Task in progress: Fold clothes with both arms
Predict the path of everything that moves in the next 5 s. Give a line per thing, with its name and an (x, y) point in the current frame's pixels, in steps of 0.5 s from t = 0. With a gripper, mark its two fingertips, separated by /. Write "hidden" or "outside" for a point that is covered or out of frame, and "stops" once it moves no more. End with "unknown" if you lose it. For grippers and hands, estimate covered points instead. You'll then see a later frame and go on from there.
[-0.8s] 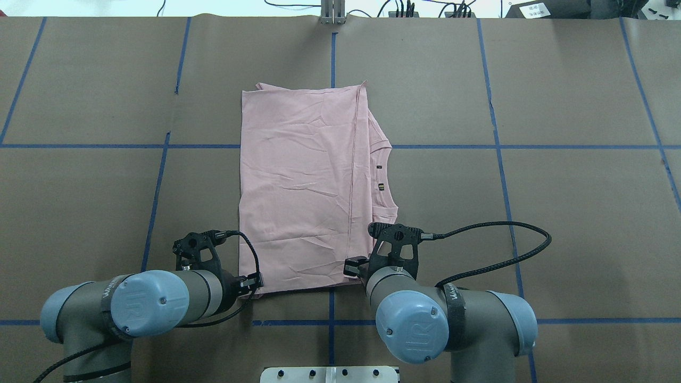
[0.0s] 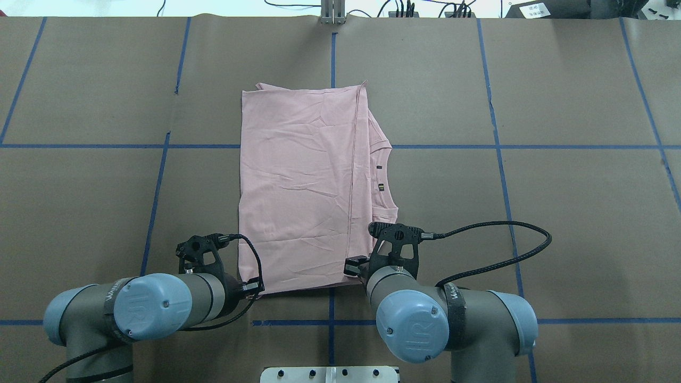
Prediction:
pink shirt: (311, 188) (315, 204) (312, 238) (310, 233) (312, 224) (311, 213) (308, 203) stops
robot's left gripper: (248, 289)/(253, 287) (254, 289)/(255, 289) (236, 314)/(237, 313) (235, 277)/(237, 276) (233, 216)/(234, 216) (236, 158)/(238, 158) (212, 126)/(239, 128) (184, 114)/(224, 122) (74, 92)/(117, 112) outside outside
robot's right gripper: (371, 259)/(372, 259) (382, 262)/(382, 262) (396, 293)/(397, 293) (391, 284)/(391, 284) (381, 223)/(381, 223) (362, 162)/(366, 162) (350, 131)/(378, 133) (364, 115)/(402, 116) (452, 107)/(493, 100) (630, 108)/(672, 91) outside

